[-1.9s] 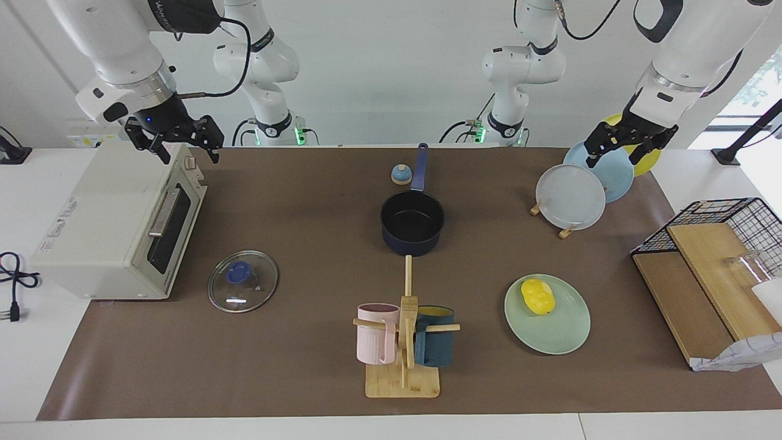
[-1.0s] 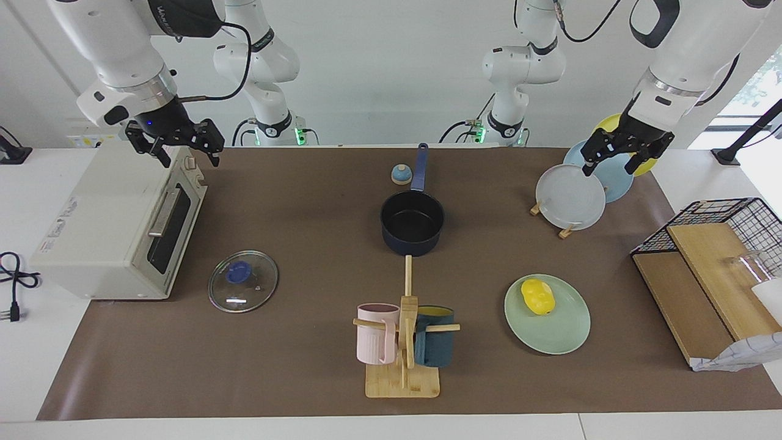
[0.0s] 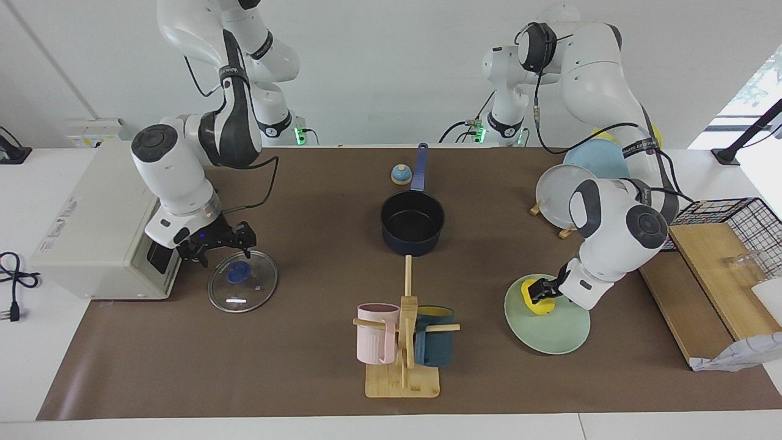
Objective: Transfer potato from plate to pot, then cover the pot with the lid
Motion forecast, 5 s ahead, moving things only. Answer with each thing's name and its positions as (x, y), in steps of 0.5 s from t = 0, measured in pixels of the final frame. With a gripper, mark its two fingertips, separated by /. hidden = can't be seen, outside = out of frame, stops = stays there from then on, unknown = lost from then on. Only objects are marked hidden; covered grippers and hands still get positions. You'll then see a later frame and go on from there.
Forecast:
yellow potato: (538, 296) (538, 296) (539, 296) (541, 295) (527, 249) (466, 218) (419, 210) (415, 220) stops
glass lid with blue knob: (243, 281) (243, 281) (243, 281) (243, 281) (243, 281) (250, 274) (265, 264) (282, 256) (288, 255) (294, 252) (303, 249)
robot's left gripper: (535, 303)/(569, 301) (530, 305)/(564, 303) (524, 301)/(557, 299) (529, 300)/(552, 298) (507, 239)/(532, 235) (421, 206)/(444, 203) (404, 217)/(426, 215) (399, 227)/(421, 225) (395, 225)/(416, 224) (395, 224)/(417, 225) (400, 219)/(432, 219)
robot's right gripper: (207, 264)/(246, 256) (217, 276)/(252, 266) (221, 278)/(255, 266) (225, 278)/(252, 268) (227, 276)/(251, 268) (228, 272)/(252, 263) (248, 257)/(273, 247) (269, 250)/(294, 240) (272, 250)/(297, 240) (278, 246)/(303, 237) (285, 244)/(310, 235)

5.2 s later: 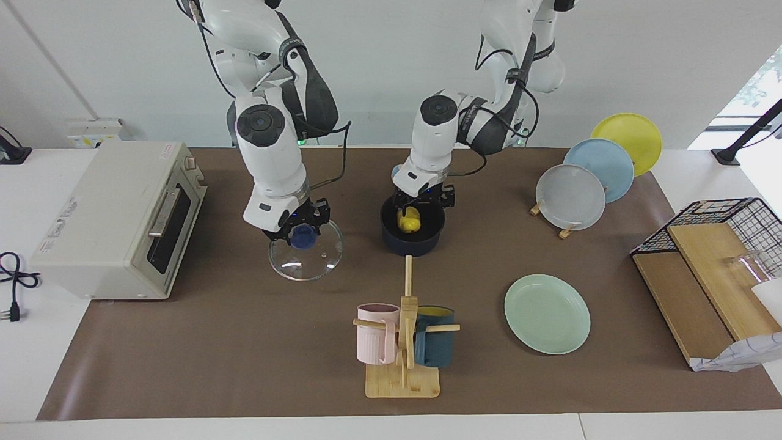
glass lid with blue knob: (305, 248) (361, 227) (416, 206) (417, 211) stops
robot's left gripper: (408, 210)/(441, 210) (473, 167)/(511, 167) (581, 153)/(621, 155) (585, 151)/(626, 152) (596, 155)/(638, 155) (587, 160)/(629, 160) (588, 158)/(629, 159) (588, 157)/(629, 157) (591, 151)/(633, 151) (592, 160)/(633, 159) (600, 167)/(642, 166)
robot's right gripper: (291, 242)/(317, 233) (341, 223)/(366, 217) (402, 197)/(426, 194) (406, 203)/(430, 200) (401, 206)/(423, 204) (402, 207)/(425, 205) (402, 207)/(424, 205) (400, 208)/(424, 205) (395, 207)/(428, 204) (379, 208)/(415, 207) (303, 208)/(344, 203)

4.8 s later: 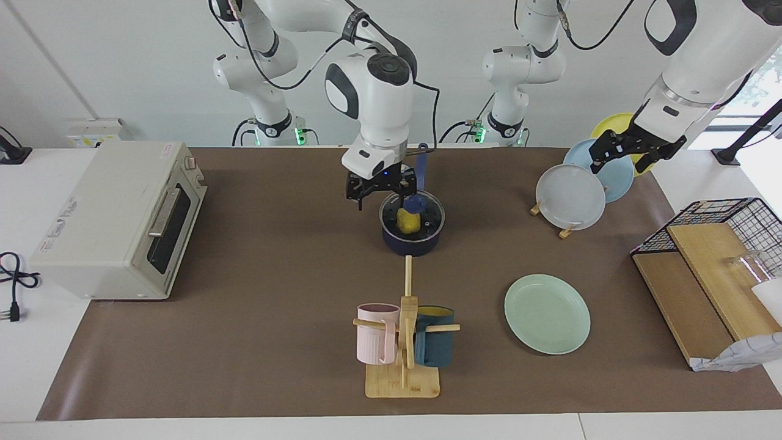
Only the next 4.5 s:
robot's left gripper: (599, 174)/(641, 173) (595, 158)/(637, 157) (592, 151)/(633, 150) stops
robot's right gripper: (346, 209)/(385, 207) (243, 187)/(288, 182) (197, 156)/(243, 156) (181, 163)/(226, 163) (175, 166)/(220, 167) (175, 166)/(220, 167) (175, 166)/(219, 167) (178, 166)/(223, 166) stops

